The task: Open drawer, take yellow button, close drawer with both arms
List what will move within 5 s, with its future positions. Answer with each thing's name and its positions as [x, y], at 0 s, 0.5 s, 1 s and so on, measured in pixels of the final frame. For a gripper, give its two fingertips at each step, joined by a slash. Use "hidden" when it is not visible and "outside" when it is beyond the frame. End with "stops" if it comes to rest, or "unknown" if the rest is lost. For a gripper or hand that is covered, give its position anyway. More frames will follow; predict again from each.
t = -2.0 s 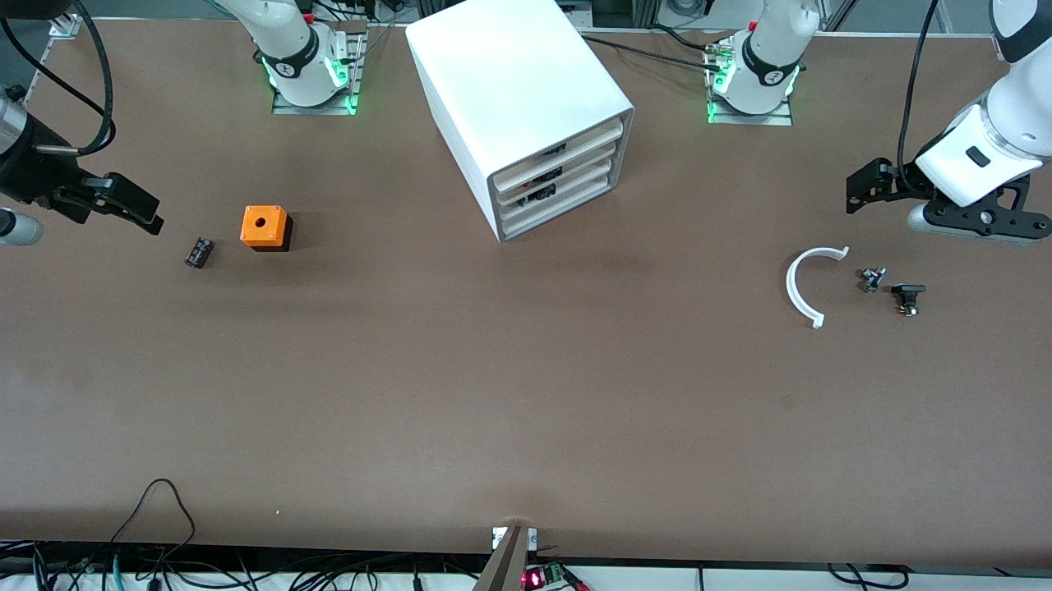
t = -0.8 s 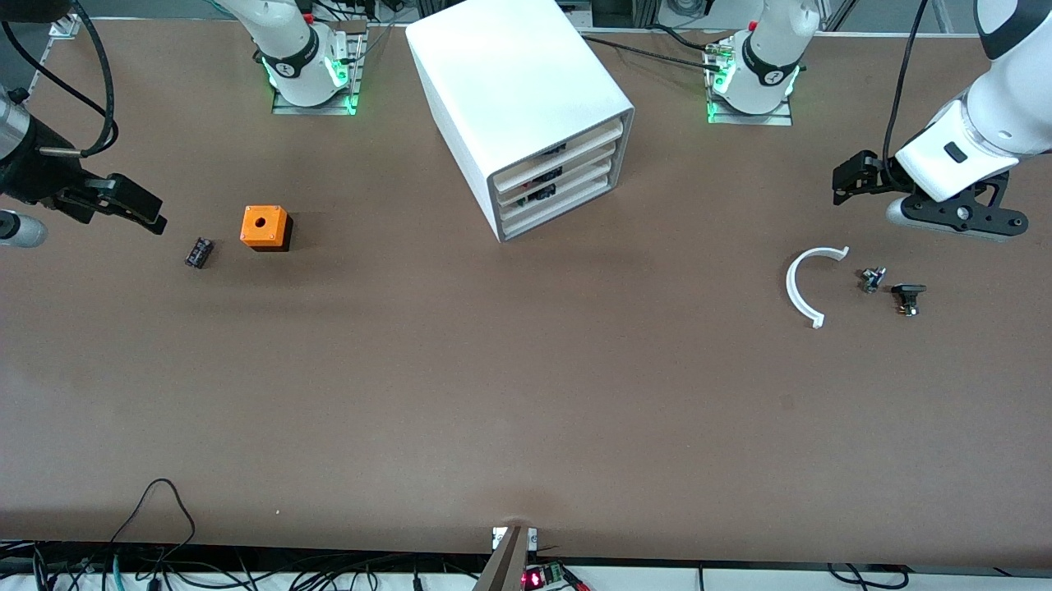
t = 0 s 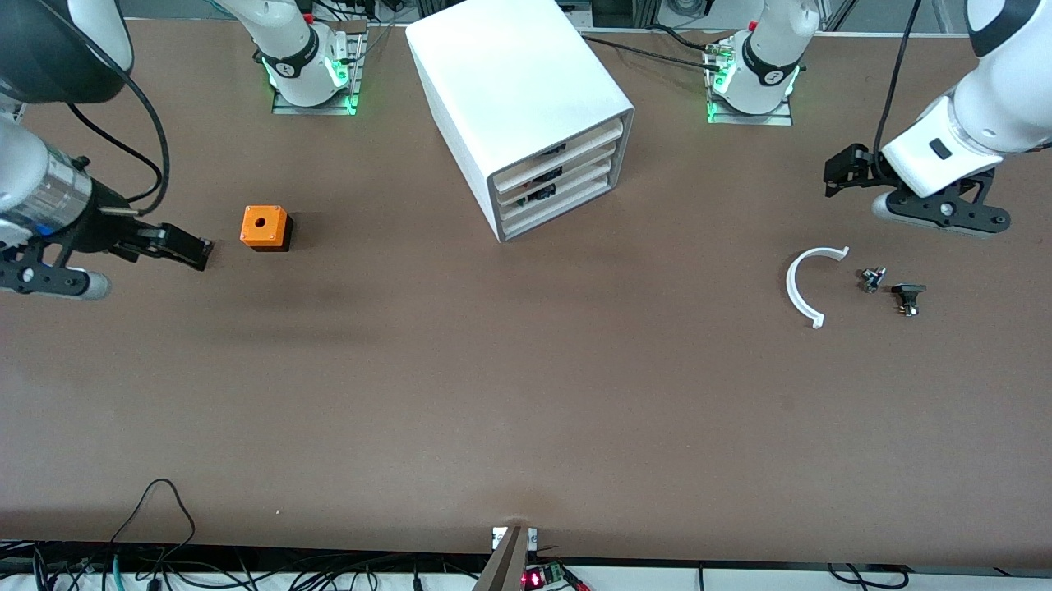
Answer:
white cabinet drawer: [552, 144] [552, 144] [552, 144] [552, 144] [552, 144] [552, 144] [553, 146] [568, 166] [580, 186] stops
robot's left gripper: [829, 191]/[892, 203] [790, 163]/[849, 182] [700, 148]/[741, 173] [630, 160]/[651, 192] [595, 140]/[606, 171] [585, 135]/[593, 161] [578, 142]/[580, 148] [594, 162]/[595, 167] [625, 207]/[626, 211] [634, 208]/[640, 227] [683, 197]/[708, 225]
robot's right gripper: [139, 257]/[201, 265] [173, 285]/[231, 290] [198, 289]/[255, 293] [259, 280]/[313, 296] [323, 264]/[372, 290] [380, 264]/[423, 298] [414, 275]/[450, 315] [420, 289]/[449, 334] [465, 275]/[490, 321] [542, 225]/[567, 269] [577, 196]/[599, 238]

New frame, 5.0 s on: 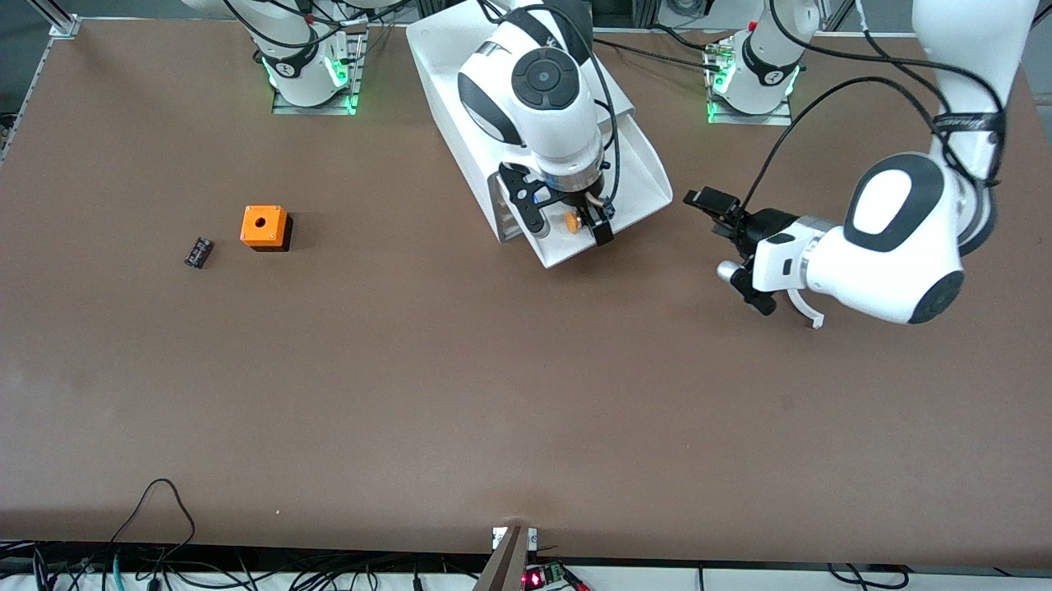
white cabinet drawer: [582, 189] [582, 189] [582, 189] [582, 189] [582, 189] [582, 189] [580, 187] [573, 180] [559, 160] [552, 144] [552, 144]
yellow button with black body: [590, 213] [590, 213] [557, 232] [522, 253] [468, 278] [322, 332] [240, 356] [233, 365] [245, 358] stops
robot's left gripper: [686, 197]/[711, 225] [725, 208]/[769, 224] [763, 179]/[810, 193] [763, 187]/[810, 200] [728, 217]/[778, 217] [675, 250]/[723, 237] [616, 253]/[661, 238] [588, 239]/[632, 222] [563, 208]/[606, 191] [554, 190]/[596, 174] [548, 182]/[591, 166]
robot's right gripper: [577, 195]/[600, 238] [586, 196]/[605, 231] [591, 205]/[601, 223] [584, 210]/[597, 228] [469, 265]/[489, 279] [317, 318]/[340, 324] [221, 356]/[242, 357] [228, 355]/[247, 356] [239, 350]/[257, 352] [221, 357]/[262, 360] [181, 363]/[231, 362]

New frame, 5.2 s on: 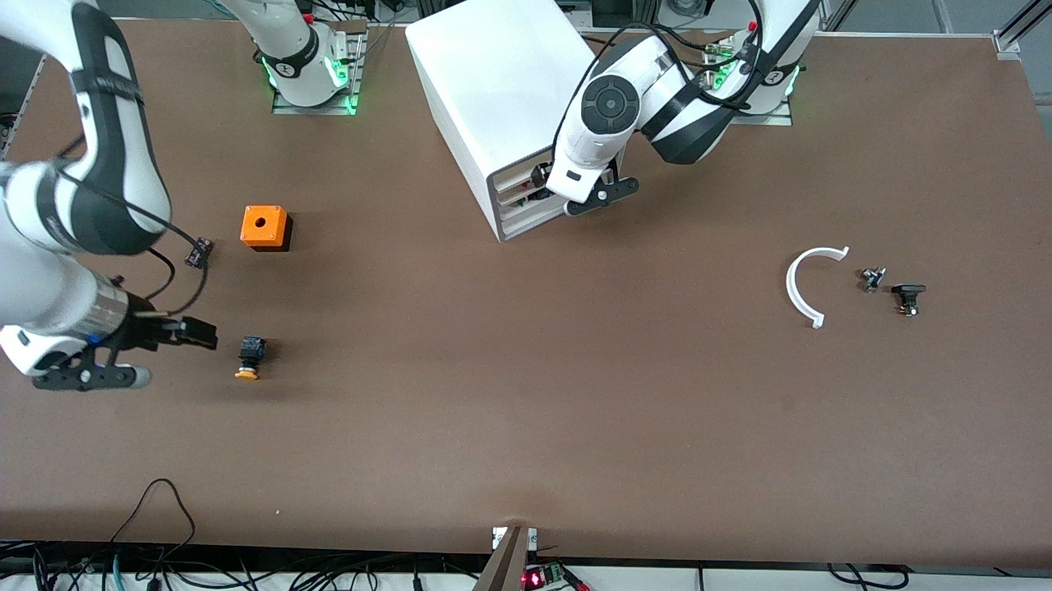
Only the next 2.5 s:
robot's left gripper: [547, 180]/[589, 164] [557, 175]/[601, 158] [607, 200]/[656, 191] [662, 219]/[717, 224] [769, 234]/[828, 252] [838, 224]/[905, 238]
robot's right gripper: [157, 346]/[212, 345] [118, 262]/[180, 267] [104, 223]/[169, 229] [85, 219]/[155, 225] [89, 209]/[158, 214] [90, 210]/[160, 215]

